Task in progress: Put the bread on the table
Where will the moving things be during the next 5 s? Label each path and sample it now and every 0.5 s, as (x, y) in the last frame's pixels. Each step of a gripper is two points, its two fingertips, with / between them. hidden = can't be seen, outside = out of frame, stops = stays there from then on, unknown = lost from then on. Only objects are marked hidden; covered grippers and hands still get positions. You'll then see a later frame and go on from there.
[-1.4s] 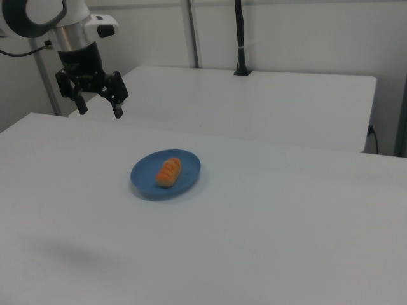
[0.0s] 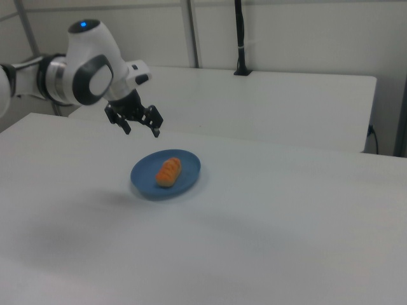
golden bread loaf: (169, 172) (169, 172) (169, 172) (170, 172) (171, 173) (179, 162) (209, 163) (256, 172) (286, 181) (289, 189) (292, 196)
gripper: (158, 136)/(131, 133) (168, 152)/(143, 150) (176, 161)/(151, 160) (180, 167)/(156, 165) (178, 172)/(165, 171) (183, 163)/(174, 162) (202, 153)/(193, 152) (256, 155)/(245, 154) (301, 188)/(289, 188) (302, 195)/(287, 194) (315, 181)/(284, 180)

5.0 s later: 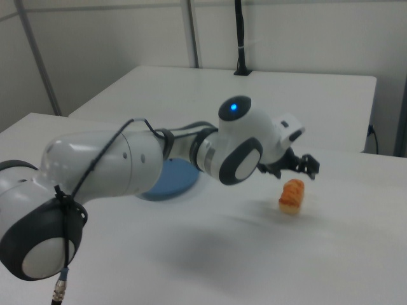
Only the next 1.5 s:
gripper: (316, 180)/(284, 180) (276, 126)/(244, 118) (170, 104)/(146, 87) (103, 110)/(80, 97)

